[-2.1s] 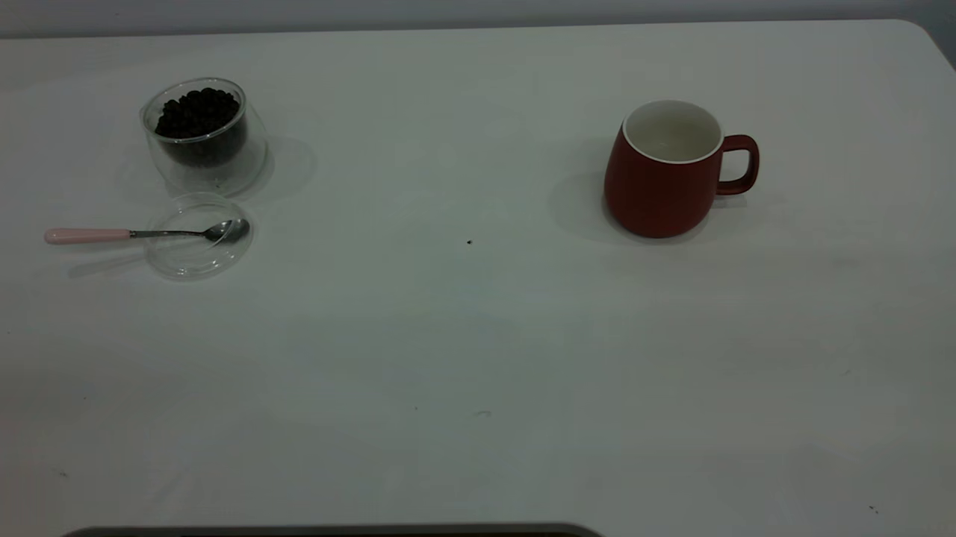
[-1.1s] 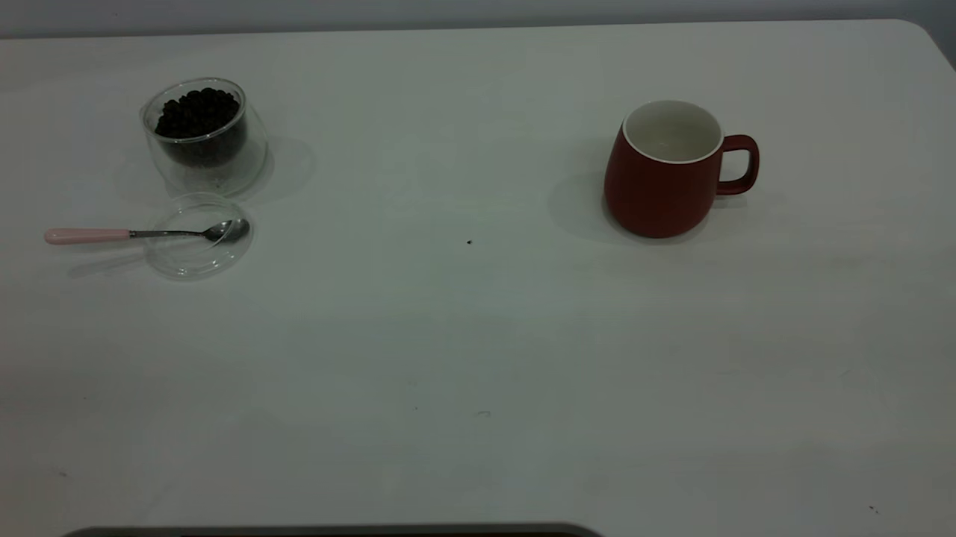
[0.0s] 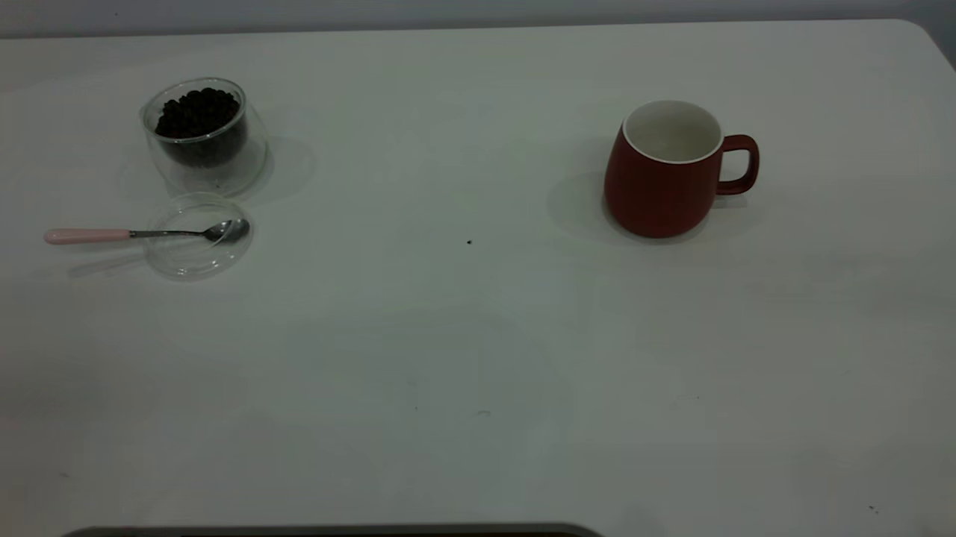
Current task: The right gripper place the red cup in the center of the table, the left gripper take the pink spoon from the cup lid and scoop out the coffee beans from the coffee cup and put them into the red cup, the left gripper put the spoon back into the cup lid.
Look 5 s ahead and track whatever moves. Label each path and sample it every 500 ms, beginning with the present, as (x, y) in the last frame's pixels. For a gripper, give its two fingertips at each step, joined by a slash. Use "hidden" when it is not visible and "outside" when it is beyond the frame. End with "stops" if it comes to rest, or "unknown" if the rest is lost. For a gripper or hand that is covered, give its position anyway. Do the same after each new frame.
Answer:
red cup: (674, 169) (674, 169) (674, 169) (669, 168) (644, 166) (589, 169) (534, 173) (490, 176) stops
robot's right gripper: outside outside (828, 126)/(844, 77) (772, 163)/(786, 120) (700, 182)/(715, 143) (585, 203)/(602, 161) (532, 190)/(549, 147) (654, 77)/(702, 56) outside outside outside

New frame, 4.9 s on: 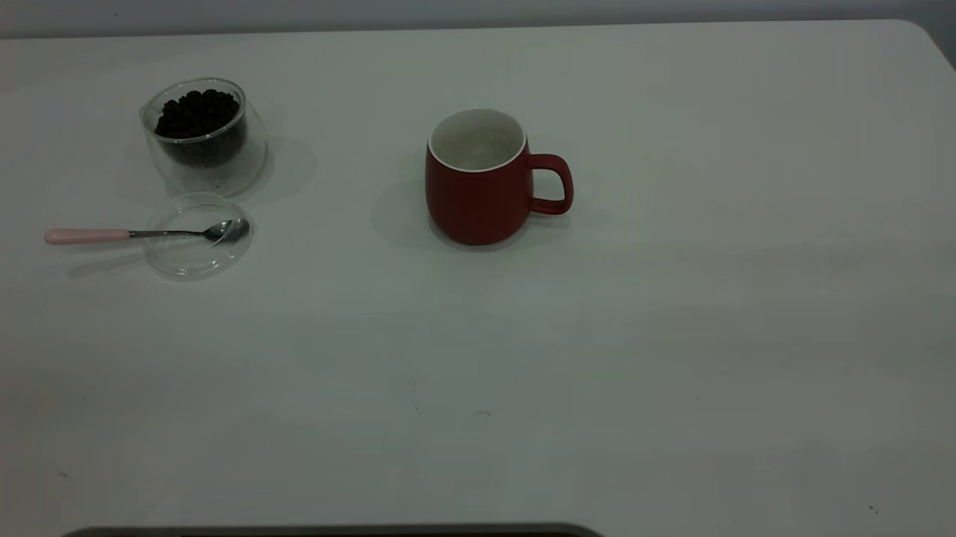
robot's left gripper: outside outside outside outside outside outside outside outside/(9, 216) (16, 243)/(45, 214) (39, 263)/(66, 231) (64, 256)/(87, 223)

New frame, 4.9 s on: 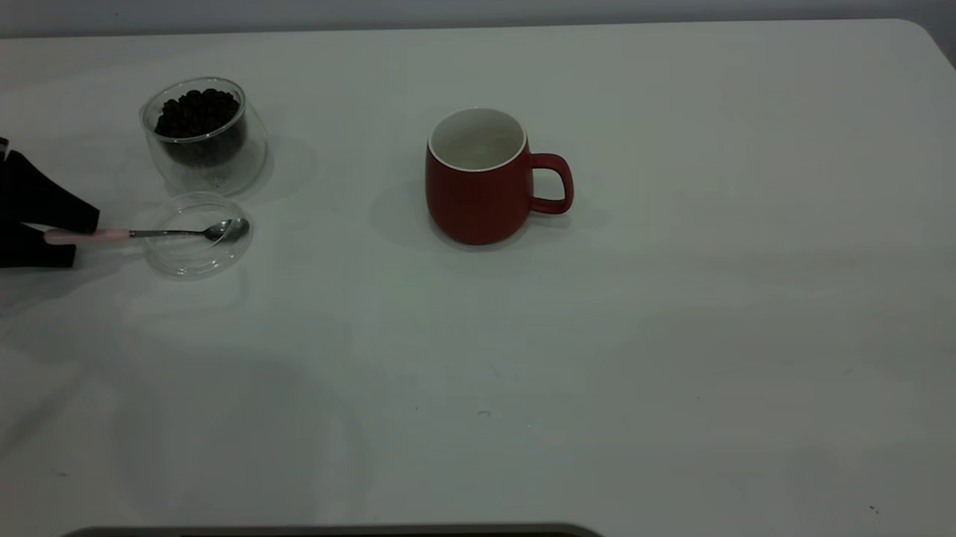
pink-handled spoon: (146, 234) (147, 234) (151, 228) (139, 203) (110, 157) (89, 70) (99, 96) (113, 116) (106, 114) (100, 112) (102, 106)
robot's left gripper: (61, 258)/(83, 224) (80, 258)/(102, 225) (87, 251)/(98, 232) (83, 222)/(86, 214) (31, 172)/(35, 164) (1, 43)/(3, 35) (40, 102)/(44, 95) (64, 132)/(67, 124) (73, 127)/(75, 119) (40, 123)/(40, 113) (40, 121)/(40, 111)

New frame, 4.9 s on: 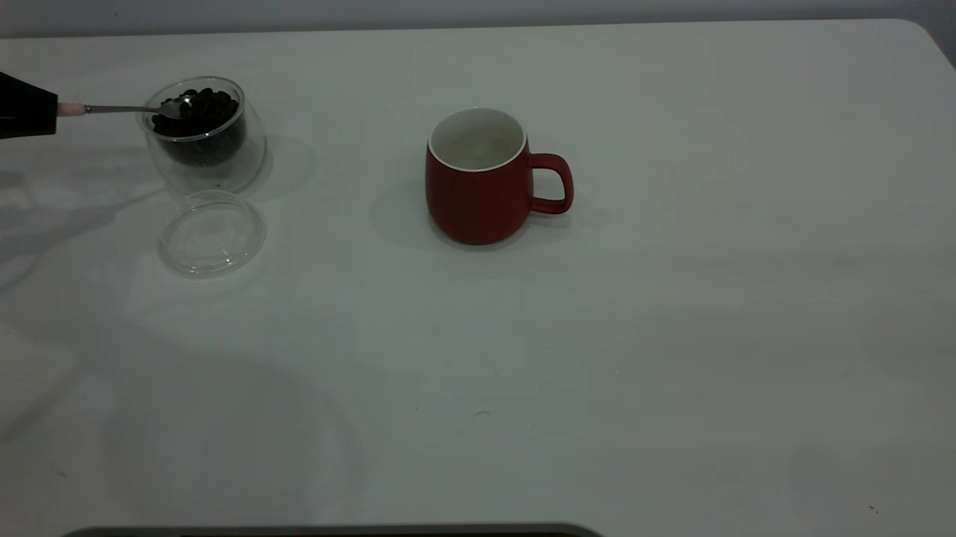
pink-handled spoon: (102, 109) (102, 96) (128, 95) (226, 95) (311, 84) (378, 85) (388, 104) (341, 74) (294, 43) (135, 29) (80, 110)
robot's left gripper: (40, 121)/(40, 111) (41, 109)/(41, 98) (74, 107)/(74, 96) (170, 105)/(172, 94) (263, 91)/(265, 80) (330, 88)/(332, 78) (338, 106)/(339, 99) (338, 98)/(340, 95) (244, 45)/(245, 39) outside outside

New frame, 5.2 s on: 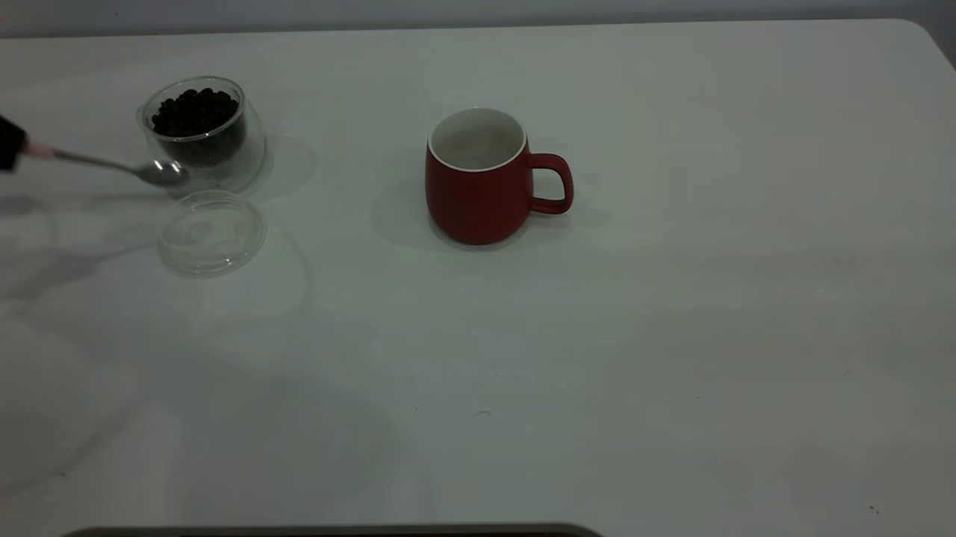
pink-handled spoon: (79, 160) (140, 205) (167, 213) (168, 219) (171, 228) stops
robot's left gripper: outside (81, 219)/(85, 210) (112, 225)/(115, 217) (109, 240)/(114, 227) (88, 259)/(106, 227) (4, 126)/(22, 92) outside outside outside outside outside

